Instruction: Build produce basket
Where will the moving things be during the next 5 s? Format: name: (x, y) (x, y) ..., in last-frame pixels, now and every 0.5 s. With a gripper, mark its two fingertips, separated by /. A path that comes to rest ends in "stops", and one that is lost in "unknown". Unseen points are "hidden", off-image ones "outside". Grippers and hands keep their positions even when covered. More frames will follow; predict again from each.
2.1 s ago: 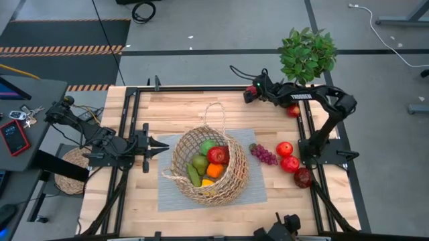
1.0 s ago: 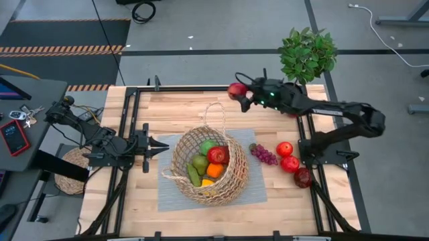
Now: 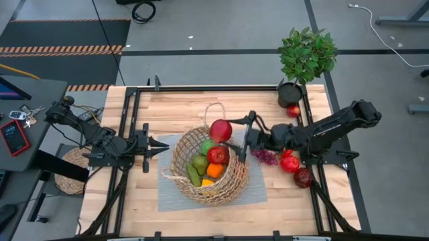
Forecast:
dark red apple: (221, 131) (208, 141) (195, 145) (190, 144) (189, 142) (189, 143) (193, 146) (197, 150) (194, 152) stops
robot's right gripper: (220, 140)/(225, 121) (208, 150)/(212, 135) (195, 153)/(197, 142) (192, 148)/(194, 136) (192, 151)/(191, 137) (189, 151)/(187, 134) (199, 157)/(193, 139) (201, 159)/(194, 143) (197, 160)/(191, 142) (197, 152)/(193, 132) (222, 136)/(225, 117)

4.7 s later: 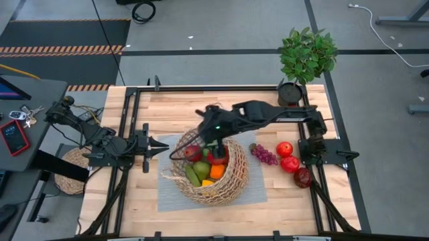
red tomato: (284, 149) (284, 149) (284, 149) (284, 149) (284, 149) (284, 149) (285, 151) (275, 142) (250, 112) (236, 122) (225, 141)
robot's right gripper: (203, 148)/(201, 127) (231, 135)/(235, 117) (243, 138)/(248, 121) (264, 139)/(274, 126) (275, 145)/(288, 135) (277, 148)/(291, 141) (277, 153)/(291, 145) (273, 149)/(284, 141) (245, 113)/(257, 101) (228, 139)/(230, 119) (228, 154)/(224, 133)

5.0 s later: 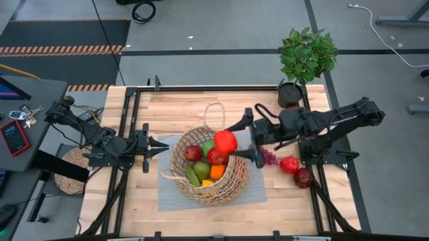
red tomato: (225, 141) (210, 148) (195, 154) (200, 147) (201, 142) stops
robot's right gripper: (228, 154)/(224, 133) (213, 164)/(207, 144) (199, 163)/(195, 145) (203, 157)/(200, 141) (208, 148)/(207, 129) (231, 135)/(234, 117) (265, 125)/(277, 115) (278, 113)/(293, 107) (281, 115)/(295, 111) (284, 110)/(299, 107) (280, 116)/(295, 114)

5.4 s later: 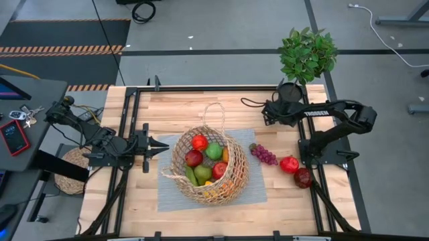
red-yellow peach: hidden hidden hidden hidden hidden (253, 104) (250, 103) (234, 115) (210, 132) (204, 150) (205, 158)
robot's right gripper: (274, 117)/(288, 114) (261, 109)/(275, 106) (262, 102)/(277, 100) (257, 108)/(271, 105) (257, 106)/(270, 103) (252, 107)/(261, 104) (242, 103)/(245, 95) (231, 122)/(234, 109) (206, 140)/(208, 124) (194, 154)/(192, 140) (200, 158)/(196, 144)

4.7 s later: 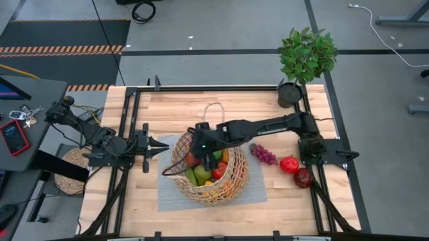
red pomegranate: (289, 165) (289, 165) (289, 165) (289, 165) (289, 165) (289, 165) (291, 168) (281, 156) (271, 145) (255, 131) (232, 127)
robot's right gripper: (197, 157)/(195, 143) (200, 159)/(197, 143) (211, 149)/(209, 130) (237, 153)/(240, 135) (271, 163)/(281, 150) (282, 172)/(294, 160) (283, 172)/(294, 161) (284, 171)/(293, 161) (276, 162)/(285, 151) (247, 135)/(256, 122) (235, 128)/(241, 111)

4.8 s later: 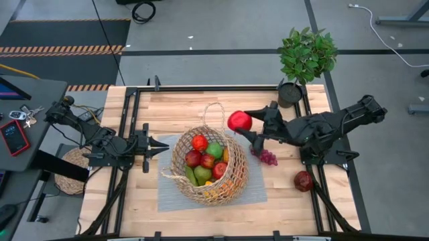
red pomegranate: (239, 122) (220, 135) (205, 144) (202, 144) (201, 143) (200, 145) (200, 141) (199, 152) (193, 165) (189, 174) (189, 179)
robot's right gripper: (237, 129)/(244, 113) (222, 139)/(226, 121) (205, 154)/(205, 136) (199, 161)/(197, 141) (204, 155)/(198, 141) (204, 157)/(198, 143) (197, 142)/(199, 125) (197, 159)/(196, 145) (198, 165)/(195, 149) (213, 160)/(209, 142) (252, 172)/(255, 157)

